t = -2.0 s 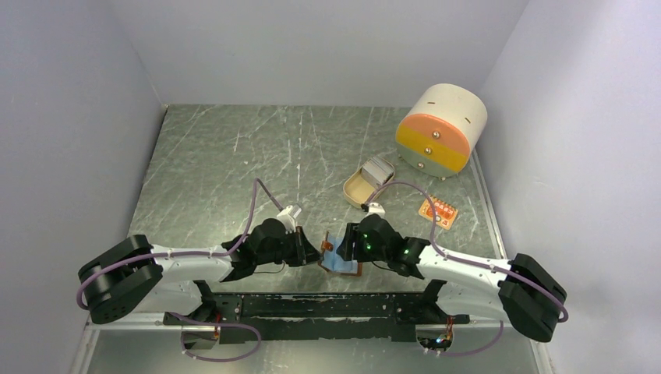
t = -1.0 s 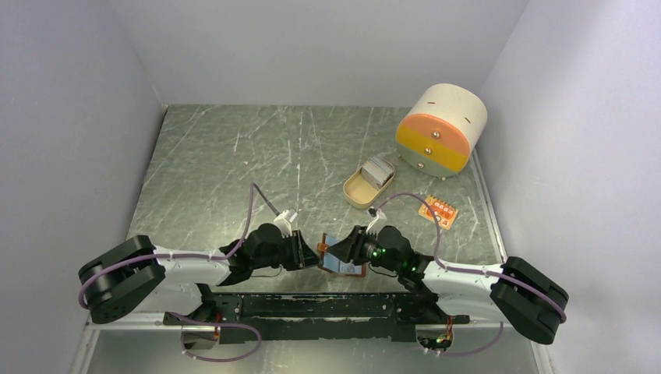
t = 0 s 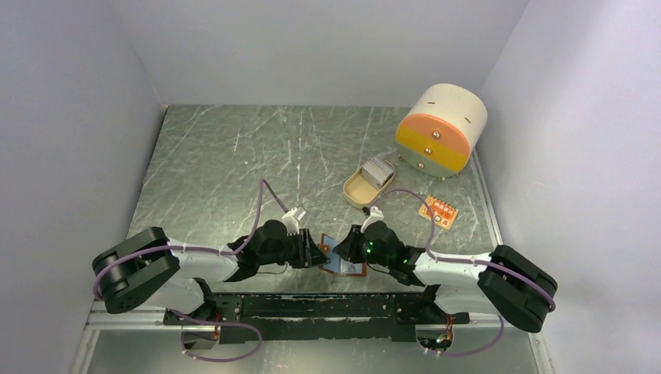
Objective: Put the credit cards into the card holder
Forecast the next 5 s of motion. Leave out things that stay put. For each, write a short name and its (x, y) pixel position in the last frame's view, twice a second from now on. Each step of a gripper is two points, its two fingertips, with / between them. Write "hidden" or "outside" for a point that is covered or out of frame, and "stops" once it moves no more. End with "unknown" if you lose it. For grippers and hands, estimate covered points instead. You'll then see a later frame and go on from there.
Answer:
brown card holder with blue sleeves: (343, 258) (344, 258) (341, 258) (336, 258) stops
silver credit card: hidden hidden hidden hidden hidden hidden hidden hidden hidden (346, 227) (342, 252)
robot's left gripper: (325, 260)/(330, 260) (326, 261)/(326, 261) (323, 261)/(323, 261) (318, 261)/(318, 261) stops
robot's right gripper: (334, 248)/(338, 248) (342, 195)/(359, 193) (358, 174)/(379, 165) (365, 177)/(383, 163) (371, 179)/(385, 166) (372, 175)/(383, 165) (372, 170)/(378, 164) (368, 171)/(370, 169) (349, 185)/(349, 185) (344, 217)/(344, 217) (339, 241)/(340, 241)

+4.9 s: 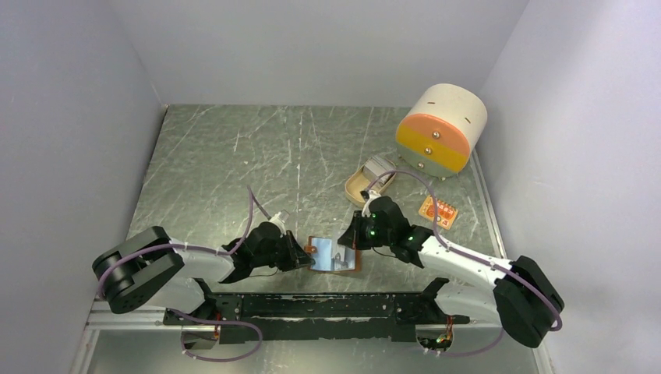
silver credit card: (342, 251) (345, 255) (347, 254) (346, 256) (346, 257) (343, 258) (340, 259) (338, 259) (336, 259) (333, 258) (328, 257)
robot's right gripper: (339, 241)/(339, 241) (343, 244)/(343, 244) (347, 244)/(348, 244) (345, 248)/(346, 248) (346, 250)/(346, 250) (344, 253)/(344, 253) (341, 255)/(341, 255) (339, 256)/(339, 256) (339, 250)/(345, 251) (344, 252)/(350, 254) (332, 257)/(338, 259)

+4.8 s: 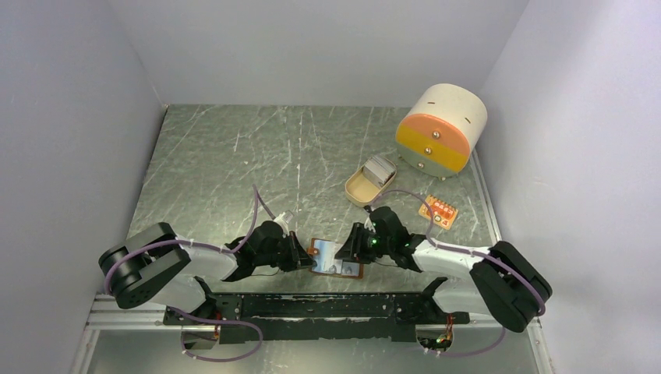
robot's left gripper: (315, 263)/(316, 263) (317, 261)/(319, 260) (317, 260)/(319, 260) (320, 262)/(320, 262) (322, 262)/(322, 262) (318, 251)/(318, 251) (322, 253)/(322, 253) (323, 252)/(326, 252) (318, 256)/(321, 255) (322, 254)/(327, 253) (328, 250)/(328, 250)
robot's right gripper: (336, 256)/(342, 259) (328, 257)/(334, 259) (332, 259)/(338, 261) (329, 259)/(332, 260) (328, 258)/(332, 259) (334, 249)/(338, 249) (333, 252)/(337, 252) (331, 252)/(335, 252) (333, 252)/(337, 252) (331, 251)/(336, 252) (335, 242)/(348, 243)

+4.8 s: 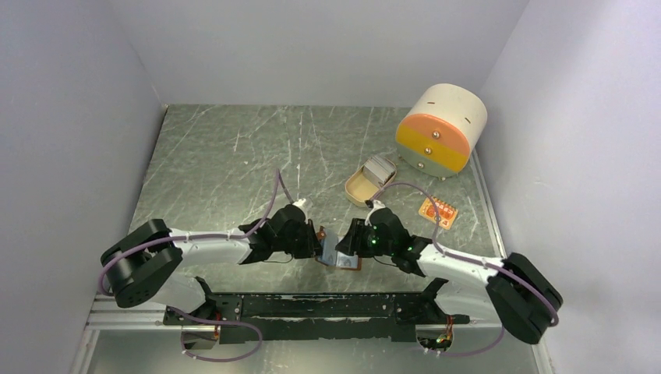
robot's left gripper: (325, 253)/(325, 253) (330, 249)/(330, 249) (322, 249)/(322, 249) (316, 244)/(317, 244) (313, 248)/(313, 248) (311, 250)/(316, 250) (315, 252)/(315, 252) (319, 254)/(319, 254) stops
robot's right gripper: (336, 247)/(346, 248) (330, 241)/(343, 243) (338, 244)/(350, 246) (340, 248)/(349, 249) (346, 238)/(358, 239) (355, 187)/(373, 184) (364, 170)/(383, 162) (373, 177)/(389, 167) (371, 180)/(387, 170) (375, 179)/(386, 171) (375, 175)/(383, 170)

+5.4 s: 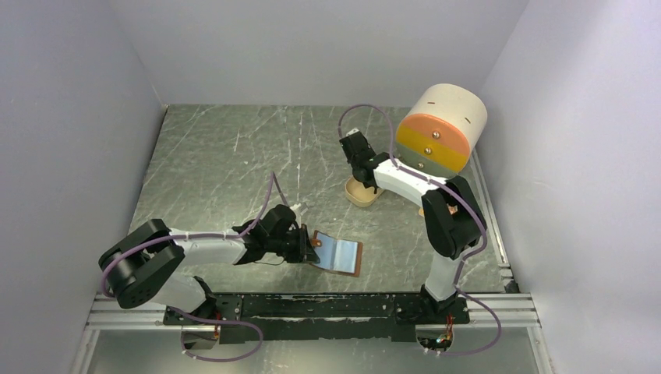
robot's right gripper: (375, 173)/(380, 170) (369, 175)/(375, 172) (361, 175)/(376, 165) (370, 176)/(384, 165) (371, 174)/(384, 164) (371, 176)/(383, 167) (376, 174)/(385, 166) (378, 171)/(383, 167) (379, 169)/(382, 167) (376, 169)/(376, 169) (357, 175)/(358, 175)

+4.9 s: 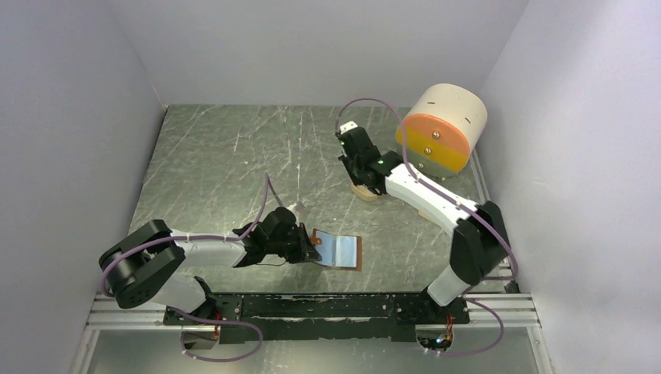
silver credit card: hidden (346, 228) (340, 239) (345, 240) (344, 241) (342, 243) (342, 245) (340, 249) stops
robot's right gripper: (359, 173)/(360, 173) (343, 222)/(343, 222) (340, 238)/(341, 238) (347, 235)/(347, 235) (345, 239)/(345, 239) (343, 239)/(343, 239) (343, 239)/(343, 239) (343, 246)/(343, 246) (338, 249)/(338, 249) (336, 244)/(340, 246) (340, 243)/(346, 245)

